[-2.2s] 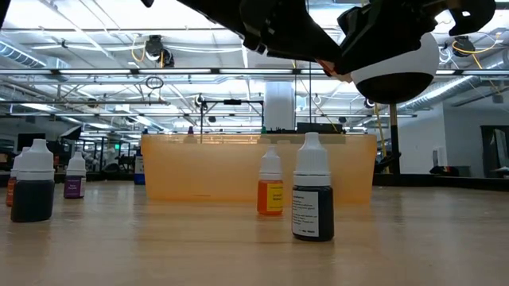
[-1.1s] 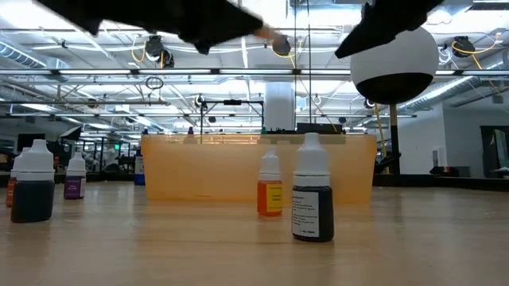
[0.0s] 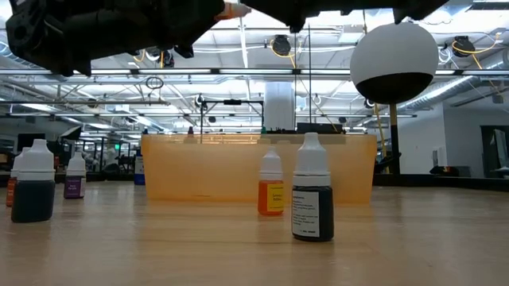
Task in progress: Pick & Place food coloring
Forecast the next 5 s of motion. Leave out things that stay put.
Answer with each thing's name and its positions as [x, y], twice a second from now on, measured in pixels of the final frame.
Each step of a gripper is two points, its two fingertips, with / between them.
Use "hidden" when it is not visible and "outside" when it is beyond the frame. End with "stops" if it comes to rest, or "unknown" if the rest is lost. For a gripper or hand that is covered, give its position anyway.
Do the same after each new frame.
peach food coloring bottle: [231, 10] [231, 10] [231, 10] [231, 11] [230, 13] [264, 39] [321, 80] hidden hidden hidden hidden
robot's left gripper: [228, 5]/[226, 1] [228, 5]/[227, 1] [228, 4]/[226, 1] [228, 4]/[226, 0] [228, 6]/[227, 2] outside [214, 15]/outside [215, 20]/[210, 3] stops
robot's right gripper: outside/[245, 1] outside/[246, 13] [233, 12]/[237, 25] [234, 10]/[237, 22] [235, 16]/[235, 19] [254, 12]/[254, 13] [324, 81]/[323, 81] [327, 148]/[326, 147] [328, 155]/[326, 155] [330, 167]/[328, 167] [330, 156]/[327, 155]

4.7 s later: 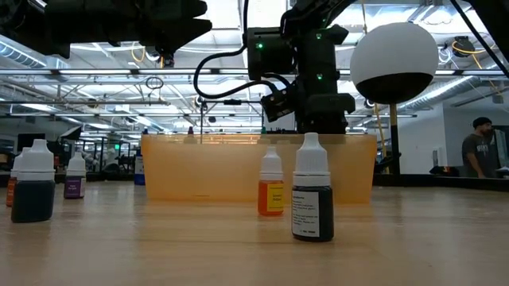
dark bottle with white label: [313, 189] [313, 189] [313, 189] [313, 189] [313, 189] [313, 189] [313, 189] [313, 189] [299, 87] [284, 2] [291, 83]
robot's left gripper: [215, 22]/[210, 5] [215, 23]/[210, 7] [215, 24]/[210, 7] [215, 29]/[210, 13] stops
robot's right gripper: [331, 167]/[328, 166] [322, 124]/[322, 126] [368, 27]/[338, 54] [379, 145]/[331, 143] [352, 173]/[307, 164] [348, 172]/[306, 166] [344, 196]/[305, 188] [335, 194]/[301, 187] [325, 171]/[311, 170] outside/[283, 3] [289, 105]/[288, 106]

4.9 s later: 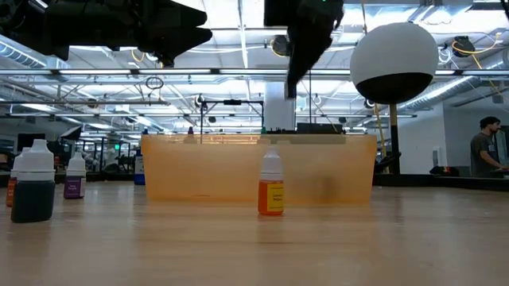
orange bottle with yellow label: [270, 182] [270, 182] [270, 182] [270, 182] [270, 182] [271, 182] [273, 183] [271, 183] [270, 183] [269, 184] [283, 118]
robot's right gripper: [292, 84]/[291, 85] [287, 149]/[286, 149] [268, 162]/[268, 163] [268, 165]/[267, 166] [255, 50]/[251, 61] [299, 137]/[276, 135] [292, 152]/[274, 150] [292, 171]/[272, 167] [289, 175]/[271, 171] [283, 180]/[277, 178] [286, 63]/[283, 64]

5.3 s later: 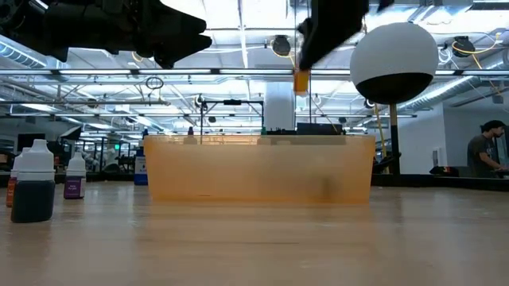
orange bottle with yellow label: [301, 75] [301, 130] hidden hidden hidden hidden hidden hidden hidden hidden hidden
robot's left gripper: [215, 39]/[210, 24] [215, 40]/[210, 26] [215, 41]/[210, 26] [215, 42]/[210, 28] [215, 42]/[210, 28] [215, 43]/[210, 29] [215, 42]/[210, 28] [215, 43]/[210, 29] [215, 44]/[210, 31] [215, 45]/[211, 32] [211, 73]/[207, 59]
robot's right gripper: [300, 71]/[299, 72] [300, 126]/[300, 127] [308, 145]/[307, 145] [305, 164]/[305, 164] [302, 155]/[301, 156] [301, 77]/[302, 85] [373, 43]/[372, 55] [395, 49]/[387, 59] [408, 44]/[398, 54] [401, 64]/[392, 71] [402, 76]/[392, 81]

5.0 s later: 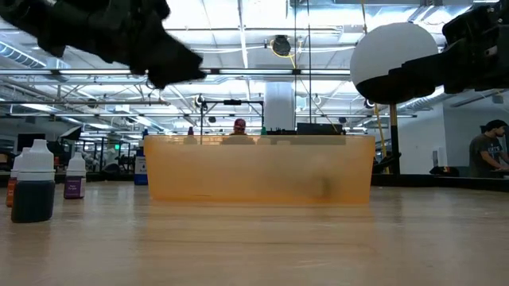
pink food coloring bottle: hidden hidden hidden hidden hidden hidden hidden [139, 90] [220, 95] hidden hidden
robot's left gripper: [211, 73]/[207, 59] [113, 100]/[125, 91] [37, 149]/[57, 149] [37, 183]/[61, 178] [32, 189]/[54, 186] [35, 185]/[55, 182] [50, 183]/[55, 182] [156, 69]/[159, 64] [214, 128]/[215, 128] [229, 169]/[231, 169] [236, 178]/[238, 177]

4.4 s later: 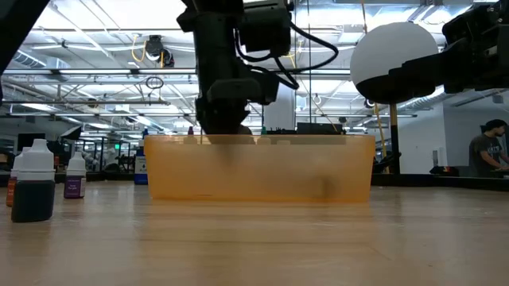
purple food coloring bottle: [75, 176] [75, 176] [75, 176] [75, 176] [75, 176] [75, 176] [75, 176] [75, 176] [111, 123] [167, 90] [196, 158]
robot's left gripper: [227, 165]/[229, 166] [236, 173]/[238, 172] [238, 184]/[242, 183] [228, 129]/[238, 122] [127, 89]/[133, 85] [82, 160]/[86, 162] [78, 181]/[86, 184] [72, 185]/[77, 186] [90, 173]/[91, 172] [200, 60]/[202, 55] [198, 166]/[199, 165]

